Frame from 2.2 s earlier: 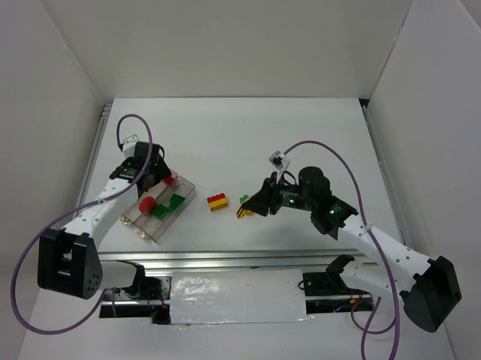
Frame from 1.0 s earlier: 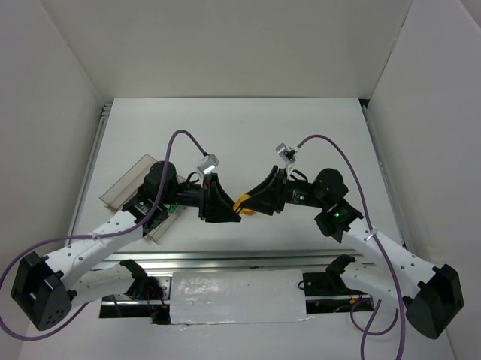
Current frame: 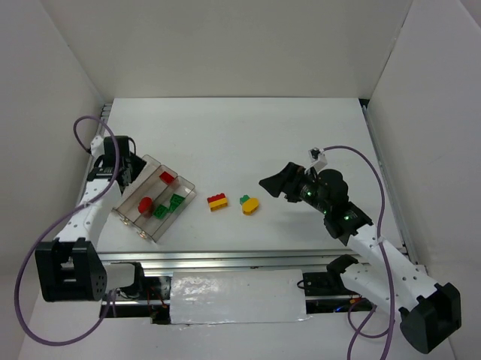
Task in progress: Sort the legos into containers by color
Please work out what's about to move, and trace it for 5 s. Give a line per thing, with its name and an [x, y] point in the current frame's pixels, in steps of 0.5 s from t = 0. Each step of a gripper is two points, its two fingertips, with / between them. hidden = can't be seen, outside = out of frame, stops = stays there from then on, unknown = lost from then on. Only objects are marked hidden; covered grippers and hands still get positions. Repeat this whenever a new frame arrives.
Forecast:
rounded yellow brick: [250, 205] [250, 205] [250, 205] [250, 205] [250, 205] [250, 205] [250, 205] hidden hidden hidden [231, 205]
small green brick: [245, 200] [245, 200] [245, 200] [245, 200] [245, 200] hidden hidden [218, 209] [216, 210] hidden [220, 200]
robot's left gripper: [135, 171]/[141, 162] [136, 176]/[140, 167] [136, 183]/[145, 165] [138, 165]/[153, 148] [146, 179]/[167, 173] [151, 188]/[172, 183] [152, 188]/[173, 183] [176, 191]/[190, 187] [205, 200]/[216, 199] [216, 204]/[221, 204] [218, 200]/[222, 201]
robot's right gripper: [261, 181]/[277, 185] [258, 184]/[274, 188] [257, 185]/[273, 189] [242, 195]/[264, 199] [244, 202]/[268, 204] [237, 203]/[261, 206] [244, 206]/[260, 208] [226, 215]/[242, 209] [216, 217]/[230, 207] [216, 214]/[231, 204] [219, 220]/[238, 205]

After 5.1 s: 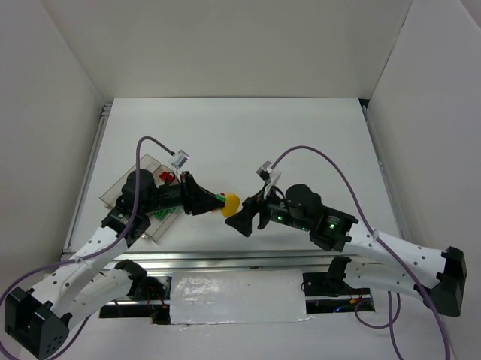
rounded yellow brick: [231, 205] [230, 218] [239, 217] [246, 215] [243, 215] [239, 213] [234, 212] [232, 202] [229, 189] hidden hidden
small green brick: [220, 200] [222, 209] [205, 191] [177, 176] hidden [166, 203] hidden hidden hidden [166, 203] [166, 203]
robot's left gripper: [221, 199]/[224, 203] [224, 210]/[223, 216] [199, 183]/[202, 185] [158, 191]/[167, 187] [154, 200]/[168, 192] [181, 187]/[194, 185] [224, 211]/[223, 224] [236, 217]/[236, 222] [180, 175]/[189, 173] [135, 180]/[142, 172] [133, 186]/[144, 170]
robot's right gripper: [226, 219]/[242, 203] [228, 216]/[230, 210] [240, 216]/[243, 209] [243, 214]/[247, 208] [242, 214]/[246, 209] [236, 210]/[240, 206] [233, 210]/[234, 205] [232, 213]/[233, 205] [252, 180]/[267, 181] [250, 188]/[265, 191] [248, 191]/[263, 195]

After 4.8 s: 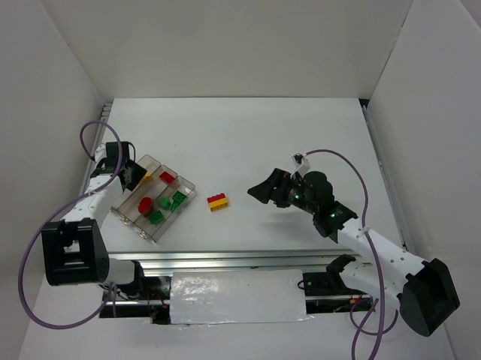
long red brick: [216, 198] [216, 198] [216, 198] [216, 198] [216, 198] hidden [213, 223] [213, 218] hidden [225, 207] [223, 213]
long yellow brick: [219, 204] [219, 204] [219, 204] [219, 204] [219, 204] [224, 210] [222, 222] [225, 223] [228, 220] [227, 215] [226, 221]
robot's left gripper: [136, 181]/[142, 173] [132, 184]/[144, 166] [148, 170]/[169, 161] [156, 185]/[177, 183] [156, 186]/[177, 185] [156, 186]/[178, 185] [194, 204]/[206, 200] [215, 208]/[226, 207] [224, 207]/[228, 207] [226, 203]/[229, 206] [226, 209]/[226, 215]
robot's right gripper: [249, 190]/[264, 193] [246, 194]/[262, 198] [214, 196]/[238, 195] [212, 205]/[235, 199] [207, 203]/[226, 197] [214, 208]/[231, 202] [210, 224]/[225, 211] [212, 221]/[227, 207] [214, 216]/[230, 202] [226, 213]/[243, 198] [230, 222]/[235, 210]

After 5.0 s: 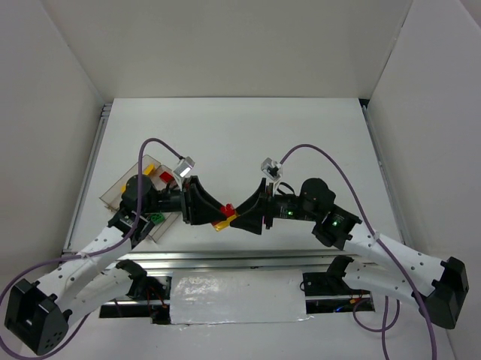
long red brick: [222, 214] [222, 214] [216, 204] [184, 167] [159, 187] [156, 193] [163, 189] hidden hidden [163, 189] [163, 189]
long yellow brick: [226, 221] [224, 225] [229, 231] [233, 224] [234, 226] [234, 226] [232, 224] [228, 224] [224, 215] [194, 174] [150, 171]
robot's left gripper: [226, 210]/[226, 216] [226, 212]/[225, 218] [222, 202]/[221, 208] [171, 170]/[180, 166] [145, 189]/[154, 183] [139, 194]/[156, 181] [175, 179]/[191, 175] [216, 206]/[217, 221] [230, 225]/[231, 230] [213, 183]/[220, 186] [127, 173]/[136, 167]
robot's right gripper: [230, 222]/[233, 210] [230, 219]/[231, 213] [235, 231]/[236, 223] [237, 222]/[240, 216] [238, 224]/[241, 218] [238, 224]/[241, 218] [235, 220]/[238, 215] [233, 222]/[235, 216] [235, 222]/[236, 216] [241, 203]/[255, 192] [247, 200]/[264, 193]

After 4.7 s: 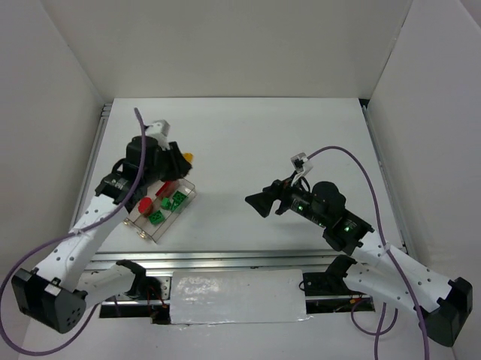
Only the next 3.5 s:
long yellow brick: [184, 160] [134, 176] [139, 178] stops
robot's left gripper: [180, 166]/[189, 165] [127, 177]/[135, 171] [127, 178]/[140, 168] [126, 173]/[146, 158] [111, 177]/[139, 168] [101, 210]/[131, 203] [99, 221]/[127, 211] [97, 222]/[125, 211]
robot's right gripper: [246, 197]/[263, 189] [246, 202]/[263, 193] [245, 205]/[261, 196] [247, 202]/[265, 195] [288, 174]/[313, 176] [341, 203]/[362, 200] [351, 224]/[368, 218] [351, 223]/[368, 218]

